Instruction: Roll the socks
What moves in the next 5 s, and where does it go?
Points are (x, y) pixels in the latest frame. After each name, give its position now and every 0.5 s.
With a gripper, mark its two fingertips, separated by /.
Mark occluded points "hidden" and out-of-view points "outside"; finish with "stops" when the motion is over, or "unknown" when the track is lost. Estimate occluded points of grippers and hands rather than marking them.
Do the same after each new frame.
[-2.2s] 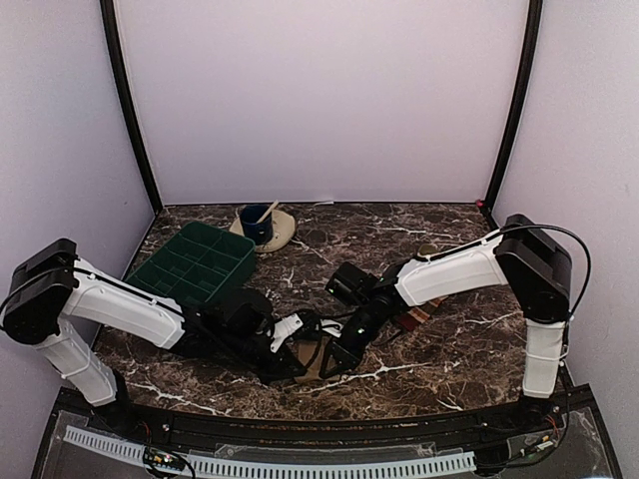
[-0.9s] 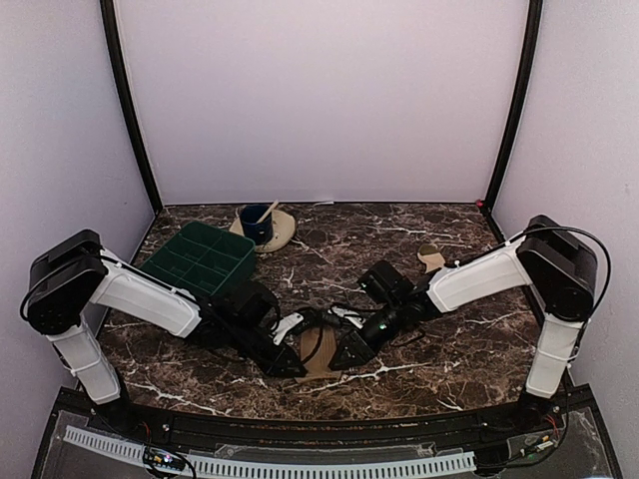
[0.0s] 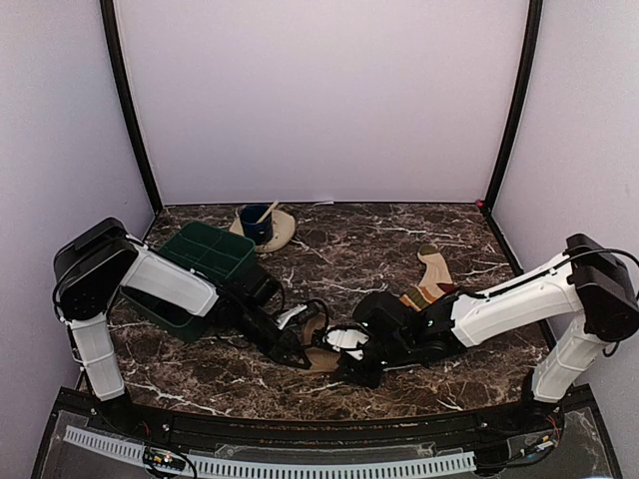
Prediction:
left gripper: (307, 367)/(310, 364) (305, 364)/(308, 361) (305, 364)/(308, 360) (305, 361)/(308, 357) (295, 352)/(298, 347) (286, 342)/(288, 337) (289, 352)/(292, 346) (303, 378)/(308, 370) (323, 367)/(327, 353) (334, 368)/(336, 352) (339, 369)/(341, 353)
right gripper: (335, 372)/(340, 377) (329, 367)/(340, 380) (323, 365)/(337, 380) (319, 363)/(331, 377) (320, 367)/(330, 376) (323, 371)/(329, 376) stops

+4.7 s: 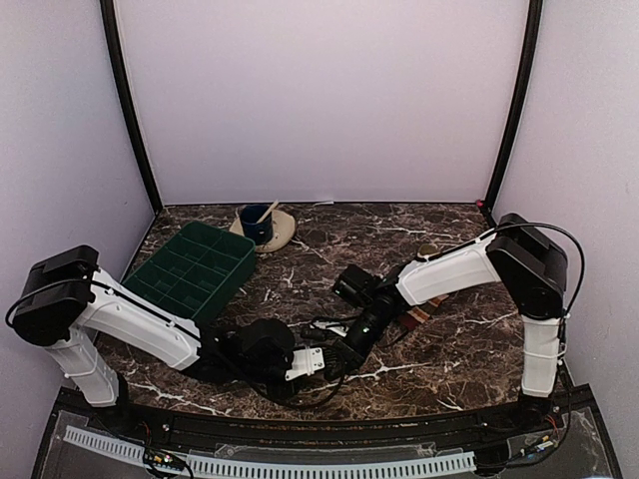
tan ribbed sock: hidden hidden hidden (329, 366) (327, 365) (319, 362) (315, 363) (313, 362) stops
left gripper: (337, 369)/(339, 352) (340, 369)/(341, 353) (344, 372)/(345, 358) (318, 388)/(322, 382) (314, 389)/(318, 385) (306, 386)/(310, 382) (302, 386)/(306, 382) stops
right gripper: (324, 374)/(329, 377) (326, 374)/(330, 377) (331, 374)/(336, 377) (338, 372)/(343, 375) (351, 363)/(356, 367) (348, 362)/(354, 367) (341, 371)/(347, 376) (327, 380)/(337, 387) (318, 386)/(333, 396) (314, 388)/(330, 400) (311, 387)/(328, 399)

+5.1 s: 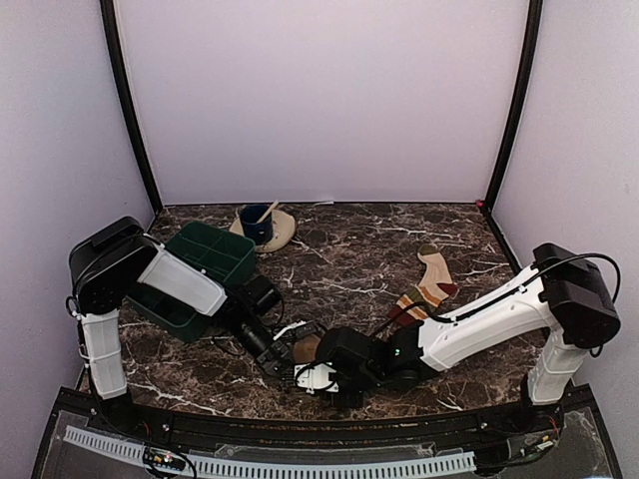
left gripper: (299, 385)/(303, 381) (298, 385)/(302, 381) (295, 379)/(299, 374) (290, 362)/(294, 357) (283, 350)/(287, 345) (284, 350)/(289, 343) (283, 355)/(290, 346) (293, 386)/(304, 350) (303, 389)/(320, 349) (306, 389)/(326, 351) (309, 388)/(330, 351)
right gripper: (310, 386)/(327, 398) (309, 381)/(327, 393) (309, 377)/(325, 388) stops

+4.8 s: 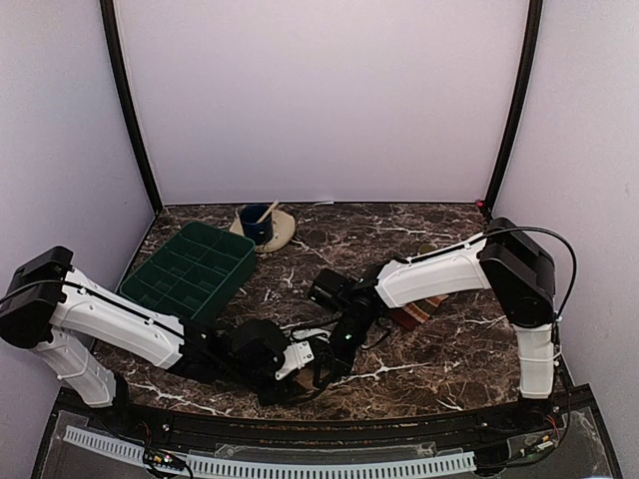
left gripper: (308, 389)/(329, 352) (310, 387)/(331, 351) (312, 386)/(333, 352) (312, 386)/(329, 359) (307, 387)/(315, 375) (301, 386)/(305, 381) (295, 383)/(299, 379) (293, 382)/(296, 378) (290, 383)/(294, 379) stops
right gripper: (316, 384)/(321, 387) (317, 383)/(323, 387) (318, 383)/(324, 387) (319, 382)/(325, 385) (319, 377)/(325, 380) (321, 368)/(326, 372) (327, 355)/(332, 359) (329, 354)/(335, 359) (318, 372)/(327, 380) (308, 380)/(322, 392) (301, 383)/(316, 395)

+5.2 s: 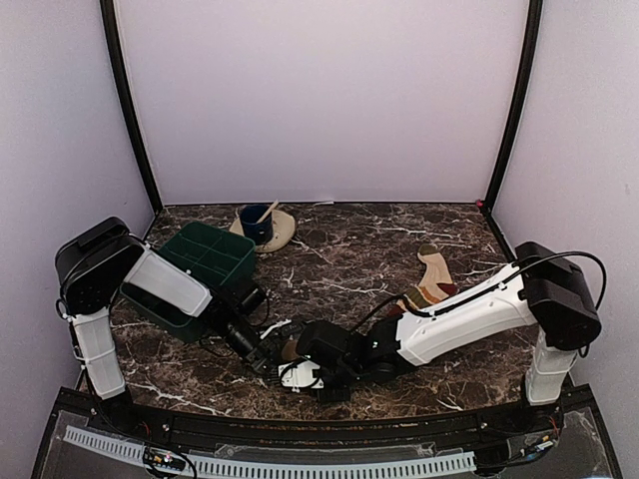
left gripper: (287, 382)/(291, 378) (282, 373)/(286, 368) (277, 363)/(281, 358) (267, 355)/(271, 349) (264, 352)/(268, 345) (263, 370)/(268, 360) (281, 385)/(295, 351) (295, 386)/(308, 354) (304, 381)/(314, 355) (306, 380)/(318, 355) (303, 383)/(314, 361)
right gripper: (300, 383)/(316, 395) (302, 381)/(316, 391) (304, 379)/(316, 386) (304, 378)/(312, 383) (303, 377)/(308, 381) (303, 376)/(308, 380) (303, 376)/(308, 380) (305, 378)/(310, 382) (305, 378)/(310, 382) (306, 378)/(311, 382) (309, 373)/(314, 377)

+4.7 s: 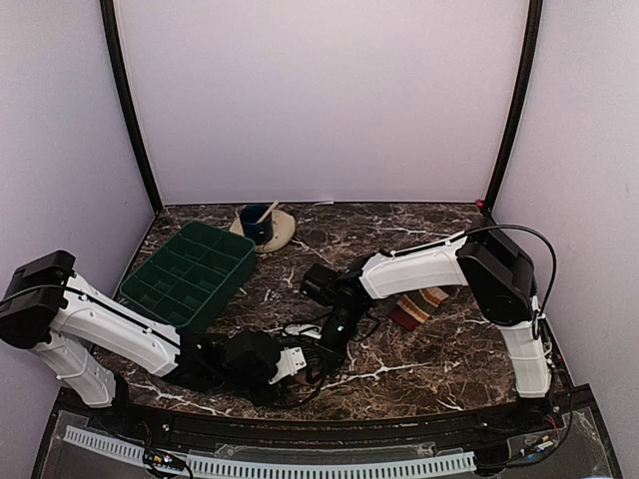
tan ribbed sock: (298, 367) (301, 366) (305, 365) (306, 364) (311, 372) (312, 376) (311, 379) (310, 379) (309, 380) (307, 379) (304, 377)
left gripper: (305, 382)/(318, 354) (301, 384)/(311, 366) (298, 387)/(303, 379) (297, 385)/(301, 380) (301, 394)/(304, 389) (301, 398)/(305, 393) (301, 400)/(305, 395) (300, 400)/(304, 395) (299, 401)/(303, 396) (297, 399)/(301, 394) (291, 390)/(296, 385)
right gripper: (307, 378)/(312, 382) (311, 369)/(316, 373) (316, 359)/(321, 363) (321, 348)/(326, 352) (331, 344)/(337, 348) (327, 365)/(333, 370) (324, 382)/(331, 388) (320, 392)/(329, 399) (318, 393)/(329, 400) (315, 392)/(328, 400) (312, 390)/(325, 398)

